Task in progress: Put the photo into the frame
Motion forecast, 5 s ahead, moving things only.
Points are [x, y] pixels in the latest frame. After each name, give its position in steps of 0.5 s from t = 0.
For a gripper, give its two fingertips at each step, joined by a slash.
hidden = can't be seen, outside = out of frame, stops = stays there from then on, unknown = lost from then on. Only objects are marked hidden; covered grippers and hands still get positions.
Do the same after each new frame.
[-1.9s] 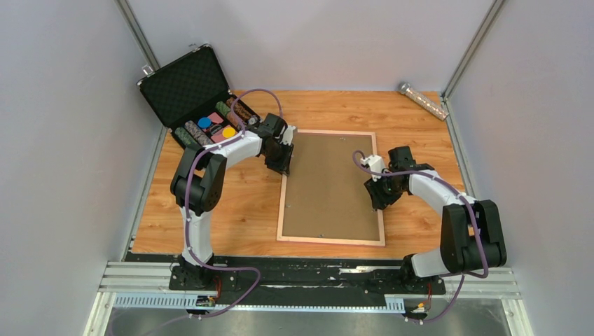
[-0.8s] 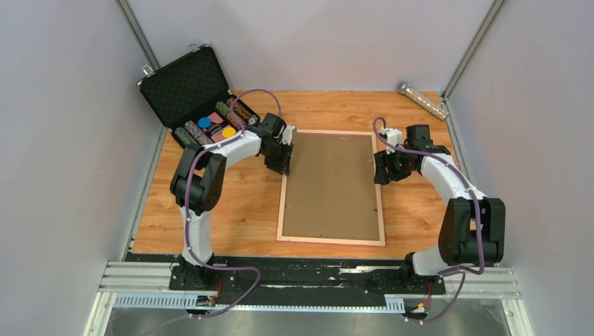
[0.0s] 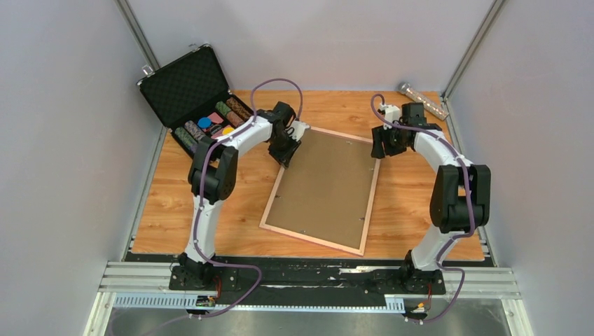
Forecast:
wooden picture frame: [327, 186] [328, 188] [328, 188] [327, 187] [329, 180] [331, 178] [330, 179] [330, 180] [326, 191] [322, 202] [323, 201]
robot's left gripper: [284, 165]/[287, 168] [285, 160]/[292, 168] [280, 153]/[294, 168] [273, 158]/[287, 174] [259, 155]/[277, 168] [254, 166]/[274, 175] [253, 171]/[273, 179] [258, 179]/[269, 182] [267, 170]/[269, 171] stops
robot's right gripper: [373, 155]/[385, 152] [372, 147]/[382, 142] [369, 148]/[377, 143] [370, 147]/[373, 145] [392, 156]/[396, 157] [399, 176]/[402, 178] [404, 179]/[409, 182] [395, 155]/[404, 158] [390, 157]/[399, 159] [388, 172]/[398, 174] [385, 184]/[392, 185]

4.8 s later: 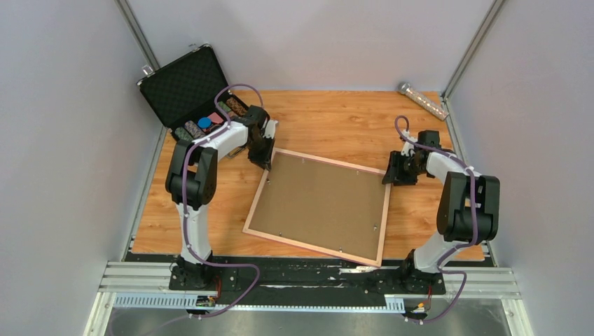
wooden picture frame: [322, 202] [324, 199] [329, 191] stops
robot's right gripper: [384, 182]/[393, 183] [386, 178]/[389, 179] [386, 160]/[390, 161] [386, 165]/[397, 167] [387, 180]/[399, 181] [384, 197]/[397, 197] [382, 200]/[395, 199] [386, 200]/[395, 199] stops

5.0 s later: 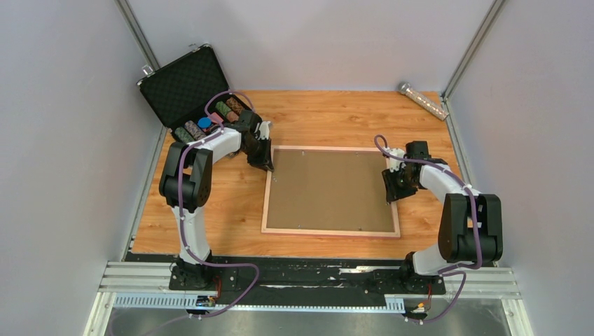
robot's left gripper: [271, 170]/[272, 170] [271, 170]/[272, 170] [271, 170]/[272, 170] [271, 170]/[272, 170] [270, 170]/[273, 170] [268, 170]/[280, 171] [265, 171]/[279, 172] [268, 170]/[280, 171] [274, 167]/[284, 168] [273, 167]/[283, 169] [270, 169]/[280, 171]
robot's right gripper: [387, 200]/[394, 197] [388, 198]/[398, 195] [391, 178]/[401, 178] [388, 179]/[397, 180] [388, 177]/[390, 177] [388, 176]/[390, 177] [393, 174]/[396, 175] stops

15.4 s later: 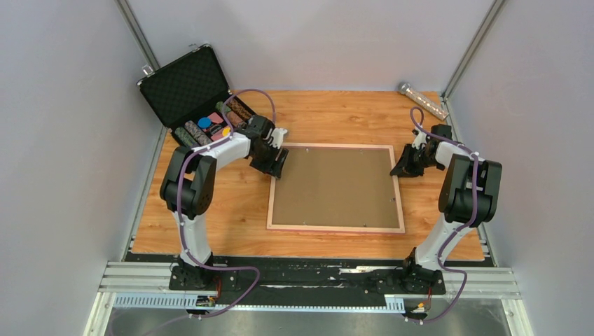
wooden picture frame: [335, 187] [335, 187] [335, 187] [335, 187] [335, 187] [334, 185] [330, 176] [329, 174] [328, 172] [328, 167] [327, 162]
robot's left gripper: [266, 172]/[280, 177] [259, 162]/[278, 170] [253, 162]/[272, 173] [252, 169]/[270, 181] [252, 170]/[269, 183] [252, 171]/[269, 184] [252, 169]/[269, 182] [251, 167]/[269, 180] [251, 162]/[268, 177] [262, 162]/[274, 184] [284, 163]/[290, 192]
robot's right gripper: [393, 174]/[396, 175] [390, 171]/[401, 175] [392, 165]/[408, 166] [360, 205]/[370, 192] [355, 237]/[359, 220] [354, 234]/[356, 224] [349, 222]/[351, 216] [347, 217]/[348, 213] [345, 215]/[347, 211] [340, 209]/[341, 205] [338, 193]/[339, 190]

